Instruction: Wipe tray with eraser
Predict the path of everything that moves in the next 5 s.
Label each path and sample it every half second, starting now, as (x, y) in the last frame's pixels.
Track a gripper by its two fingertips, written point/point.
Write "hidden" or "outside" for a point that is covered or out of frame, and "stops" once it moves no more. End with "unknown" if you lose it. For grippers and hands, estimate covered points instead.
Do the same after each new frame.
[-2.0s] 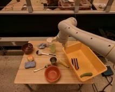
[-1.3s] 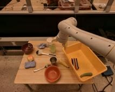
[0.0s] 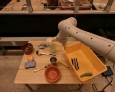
robot's right gripper: (65, 48)/(53, 42) (65, 48)/(53, 42) (65, 48)/(53, 42) (66, 48)/(54, 41) (77, 48)/(66, 41) (85, 50)/(74, 42) (84, 50)/(72, 43) (82, 56)/(70, 51) (82, 58)/(70, 55) (82, 60)/(70, 56) (82, 60)/(70, 57)

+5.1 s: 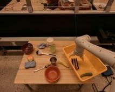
striped eraser: (75, 64) (75, 64) (75, 64) (74, 64) (74, 64) (74, 64) (74, 65) (76, 65) (79, 66) (81, 67) (80, 68)
robot's right gripper: (82, 60)/(70, 57) (81, 61)/(70, 58) (80, 62)/(69, 59) (79, 63)/(68, 60) (79, 63)/(68, 61) (76, 63)/(70, 62) (76, 63)/(70, 62) (79, 63)/(73, 61) (84, 65)/(78, 63) (84, 67)/(78, 64) (83, 68)/(77, 65)

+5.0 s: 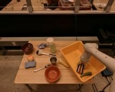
striped eraser: (80, 68) (78, 67) (75, 63) (77, 61) (79, 64) (80, 67) (79, 69) (78, 66) (77, 61) (76, 60) (78, 61)
green cucumber: (86, 74) (86, 74) (83, 75) (83, 75) (83, 75) (83, 75) (84, 76) stops
robot's right gripper: (83, 68)/(77, 65) (80, 66)/(74, 63) (77, 61)/(71, 59) (80, 60)/(74, 58) (82, 62)/(76, 60) (83, 66)/(77, 64) (83, 69)/(77, 66) (81, 65)/(74, 63) (79, 60)/(73, 58) (78, 58)/(72, 56) (82, 60)/(75, 58)

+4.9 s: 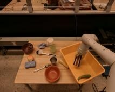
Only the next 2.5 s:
striped eraser: (77, 61) (78, 64) (80, 68) (79, 69) (77, 67) (76, 63)
robot's right gripper: (81, 60)/(74, 58) (84, 63)/(78, 60) (86, 67)/(79, 65) (82, 68)/(75, 66) (80, 64)/(73, 63) (78, 60)/(72, 59)

